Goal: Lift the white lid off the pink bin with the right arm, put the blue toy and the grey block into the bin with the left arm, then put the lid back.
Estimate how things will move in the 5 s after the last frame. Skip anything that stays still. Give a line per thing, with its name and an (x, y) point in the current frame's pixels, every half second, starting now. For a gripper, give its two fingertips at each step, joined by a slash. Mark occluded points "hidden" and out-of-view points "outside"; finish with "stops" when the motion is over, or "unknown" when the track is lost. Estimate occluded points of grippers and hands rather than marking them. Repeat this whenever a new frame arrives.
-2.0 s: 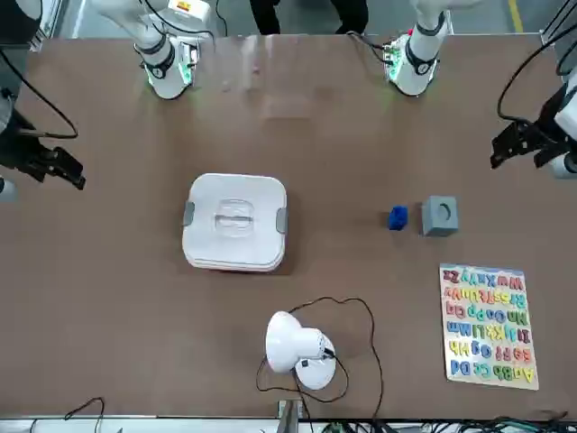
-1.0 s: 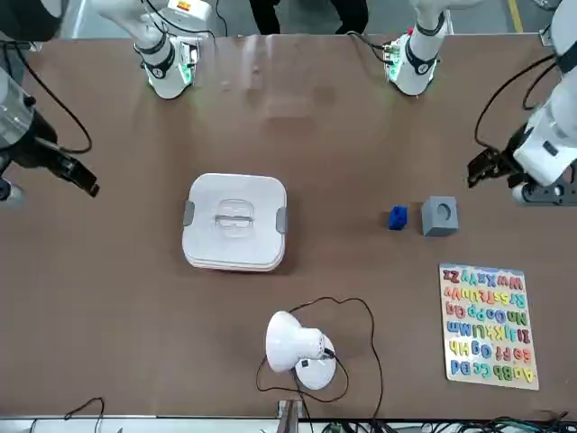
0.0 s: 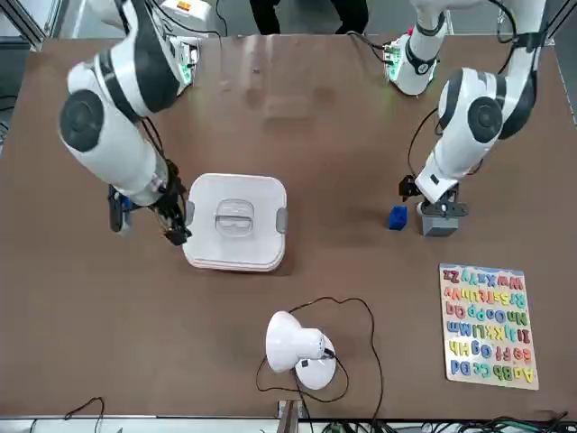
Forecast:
blue toy: (398, 217) (398, 217) (397, 217) (397, 217) (406, 218) (415, 219) (422, 219) (417, 216) stops
left gripper: (177, 244)/(188, 235) (207, 253)/(215, 245) (218, 250)/(225, 242) (220, 253)/(226, 245) (220, 253)/(226, 246) (219, 253)/(225, 247) (219, 253)/(224, 248) (218, 250)/(223, 245) (218, 250)/(223, 245) (218, 250)/(223, 245) (211, 245)/(217, 240)
right gripper: (403, 201)/(403, 187) (394, 206)/(397, 193) (389, 215)/(400, 213) (389, 216)/(401, 215) (399, 217)/(411, 215) (408, 217)/(420, 216) (415, 217)/(426, 216) (410, 214)/(422, 213) stops

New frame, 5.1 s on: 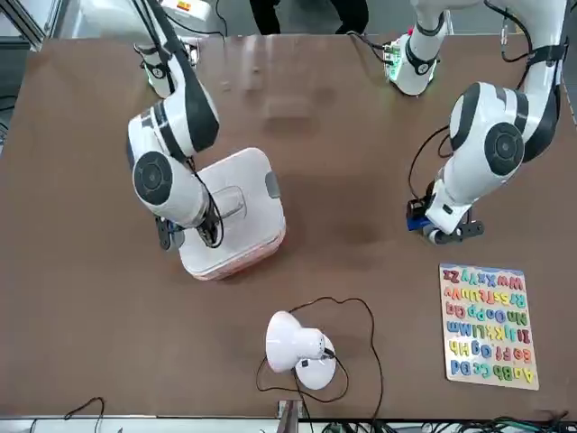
white lid with grey clips: (226, 212) (206, 207) (175, 210) (145, 214) (130, 216) (128, 216) stops
blue toy: (417, 218) (385, 207) (330, 203) (275, 198) (247, 206) (239, 214) stops
left gripper: (210, 244)/(215, 239) (183, 242)/(189, 233) (153, 242)/(160, 232) (122, 242)/(130, 230) (108, 241)/(116, 230) stops
right gripper: (410, 216)/(422, 215) (378, 201)/(389, 205) (323, 197)/(334, 202) (267, 192)/(279, 199) (243, 194)/(256, 202) (280, 207)/(290, 213) (343, 207)/(350, 210) (400, 199)/(406, 201) (419, 209)/(432, 208) (422, 218)/(435, 215) (427, 218)/(437, 216)

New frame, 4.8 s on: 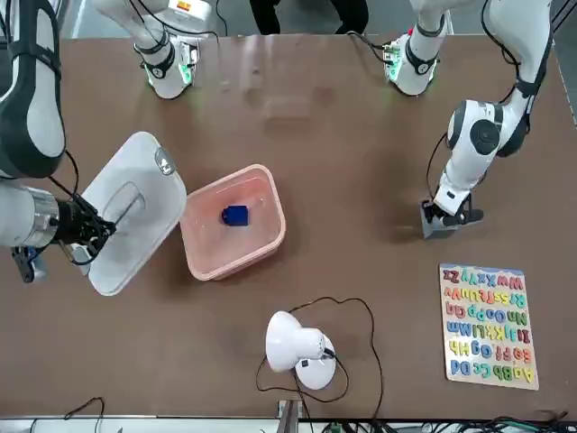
white lid with grey clips: (127, 214) (127, 211) (127, 211) (127, 211) (127, 211) (127, 211) (127, 211) (135, 211) (167, 216) (196, 219) (212, 218)
blue toy: (235, 216) (235, 216) (235, 216) (235, 216) (235, 216) (235, 216) (230, 213) (226, 226) hidden hidden hidden
grey block with round hole: (438, 219) (432, 218) (378, 209) (301, 187) (269, 196) (254, 205) (255, 226) (255, 224) (252, 223) (250, 223) hidden
left gripper: (106, 239)/(114, 228) (107, 237)/(115, 226) (107, 237)/(115, 226) (107, 237)/(115, 226) (107, 237)/(115, 226) (107, 237)/(115, 226) (107, 237)/(115, 226) (115, 237)/(123, 226) (145, 242)/(153, 231) (174, 247)/(181, 235) (191, 249)/(197, 239)
right gripper: (426, 219)/(436, 216) (420, 216)/(430, 215) (368, 207)/(378, 209) (293, 183)/(302, 187) (259, 190)/(268, 195) (245, 198)/(253, 202) (237, 203)/(251, 204) (262, 209)/(272, 213) (350, 208)/(357, 214) (429, 199)/(433, 200) (472, 182)/(474, 168)

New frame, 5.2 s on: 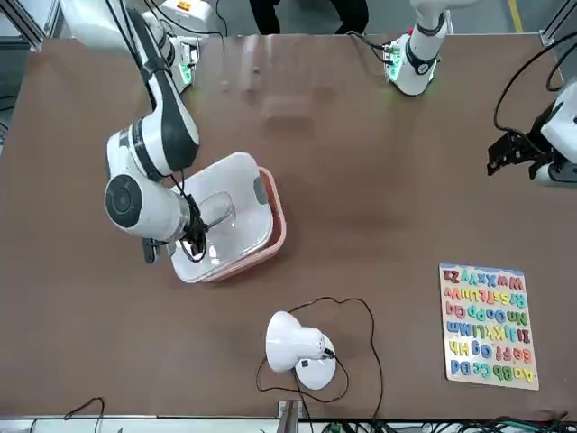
white lid with grey clips: (218, 217) (226, 217) (229, 220) stops
left gripper: (197, 250)/(204, 240) (208, 250)/(214, 241) (211, 251)/(216, 243) (216, 251)/(221, 244) (217, 253)/(223, 245) (217, 253)/(222, 246) (214, 256)/(221, 247) (207, 259)/(214, 251) (185, 263)/(194, 255) (155, 264)/(161, 255) (94, 248)/(96, 239)

